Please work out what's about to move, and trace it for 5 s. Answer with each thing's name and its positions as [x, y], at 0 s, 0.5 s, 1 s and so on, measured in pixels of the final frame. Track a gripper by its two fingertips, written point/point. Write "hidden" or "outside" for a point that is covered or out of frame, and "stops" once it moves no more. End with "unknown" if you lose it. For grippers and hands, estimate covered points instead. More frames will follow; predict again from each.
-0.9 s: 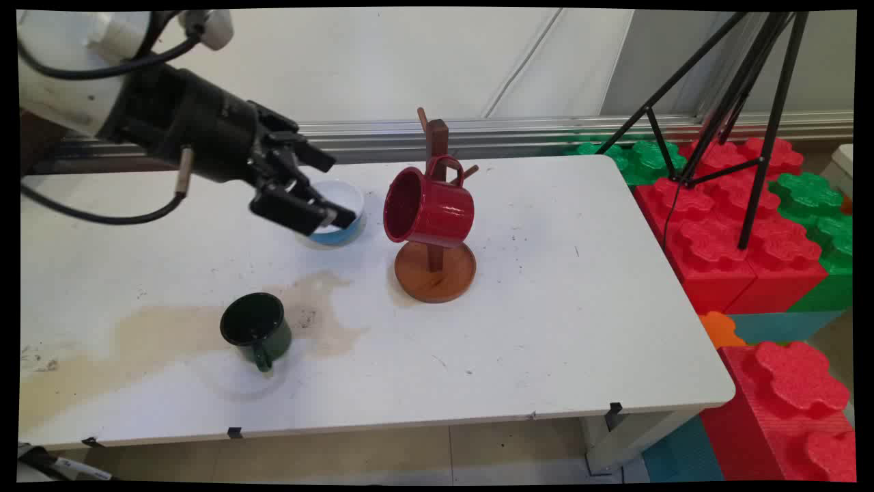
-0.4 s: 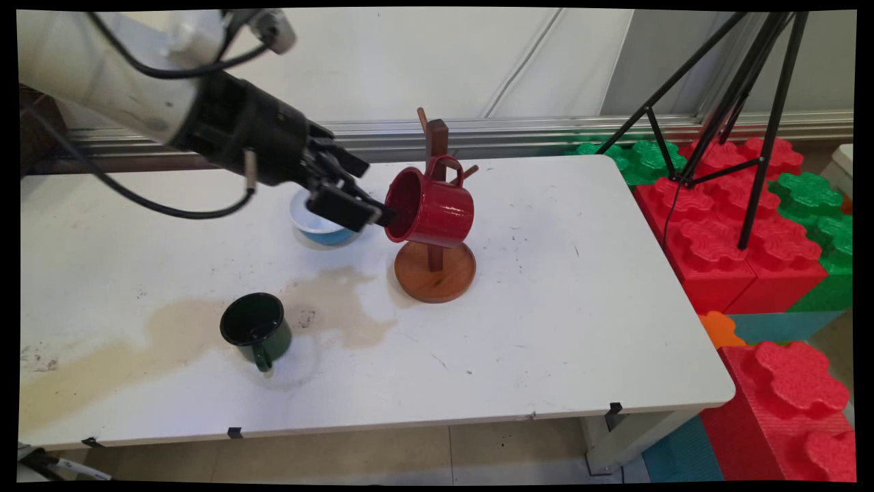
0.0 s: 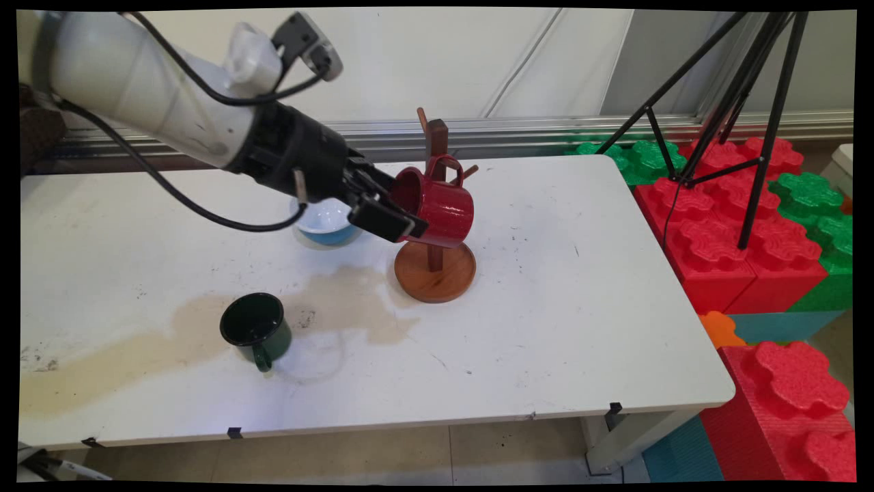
red mug: [429, 204] [429, 204] [429, 204] [428, 200] [431, 200] [439, 203] [432, 205] [404, 205] [376, 205] [295, 201] [245, 196]
black robot gripper: [422, 228]/[399, 184] [442, 237]/[417, 196] [453, 238]/[429, 198] [448, 228]/[435, 207] [448, 224]/[442, 214] [457, 229]/[450, 220] [449, 233]/[443, 223] [419, 235]/[413, 225] [388, 236]/[382, 227] [300, 231]/[297, 221] [248, 224]/[245, 215]

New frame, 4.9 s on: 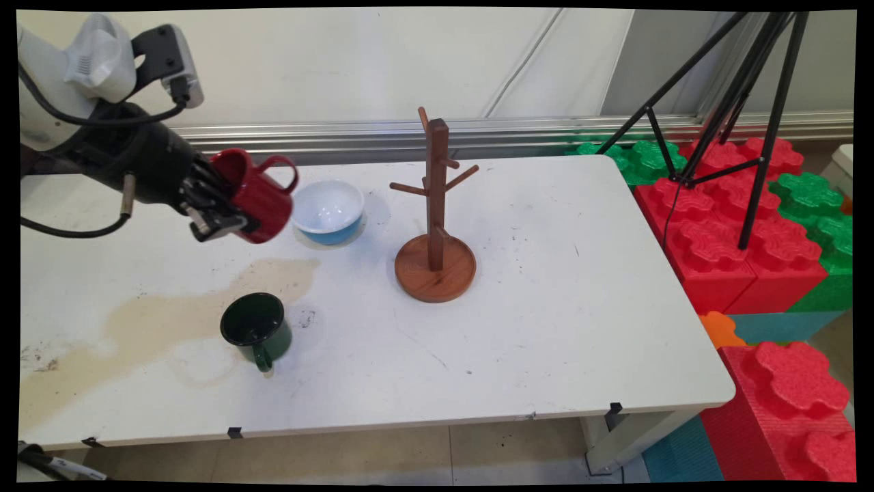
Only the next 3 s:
red mug: [253, 195] [226, 198] [217, 217] [214, 233] [220, 243] [224, 250] [228, 255]
black robot gripper: [255, 224]/[253, 215] [227, 225]/[226, 217] [216, 243]/[215, 235] [212, 258]/[211, 250] [219, 267]/[218, 259] [225, 273]/[224, 265] [229, 277]/[228, 269]

